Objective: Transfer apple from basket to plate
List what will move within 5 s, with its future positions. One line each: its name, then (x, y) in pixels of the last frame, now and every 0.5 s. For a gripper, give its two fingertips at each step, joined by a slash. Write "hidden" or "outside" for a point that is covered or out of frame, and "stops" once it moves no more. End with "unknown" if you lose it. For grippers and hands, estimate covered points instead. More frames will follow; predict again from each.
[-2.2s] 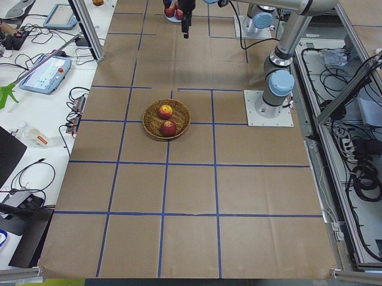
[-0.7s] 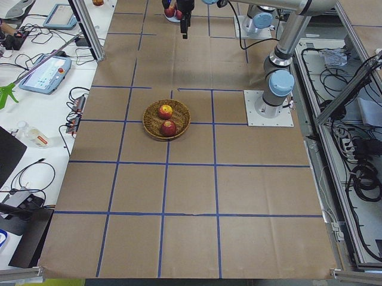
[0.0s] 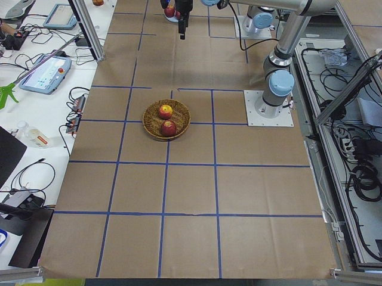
red-yellow apple: (165, 112) (165, 112) (165, 112) (165, 112) (165, 112) (165, 112) (165, 109) (164, 107) (165, 93) (167, 74) (169, 55)
robot's left gripper: (183, 40)/(186, 29) (177, 67)/(181, 55) (171, 96)/(176, 84) (164, 111)/(170, 99) (161, 114)/(167, 102) (160, 117)/(167, 105) (162, 118)/(169, 106) (163, 115)/(167, 108) (162, 88)/(165, 81) (166, 65)/(167, 58) (168, 60)/(169, 54)

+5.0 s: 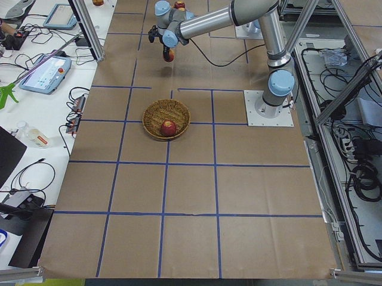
robot's left gripper: (168, 60)/(169, 54) (169, 61)/(170, 55) (170, 61)/(170, 54) (169, 56)/(170, 46) (168, 49)/(170, 38) (185, 43)/(186, 31) (192, 40)/(193, 28) (190, 45)/(191, 33) stops
robot's right gripper: outside outside outside outside outside outside (182, 2)/outside (175, 24)/(177, 14) (173, 43)/(174, 34) (169, 53)/(170, 44) (169, 59)/(170, 50)

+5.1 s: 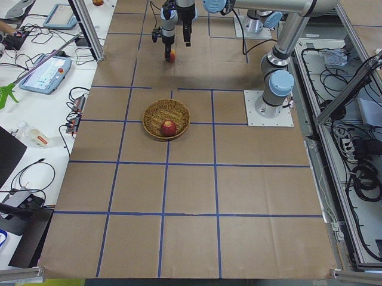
red-yellow apple: (170, 55) (169, 44) (169, 32) (168, 24) hidden hidden hidden hidden hidden hidden hidden
robot's right gripper: (169, 60)/(170, 50) (169, 59)/(169, 52) (167, 45)/(167, 39) (168, 21)/(168, 15) (173, 0)/outside outside (180, 1)/outside (178, 5)/(177, 1) (177, 5)/(175, 1) (175, 5)/outside outside

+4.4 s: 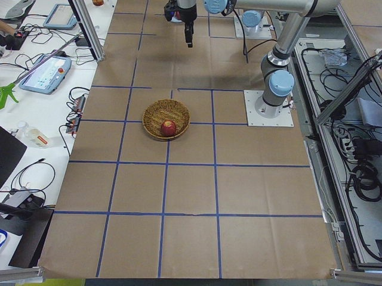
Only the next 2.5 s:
robot's right gripper: (175, 5)/outside outside outside outside outside outside

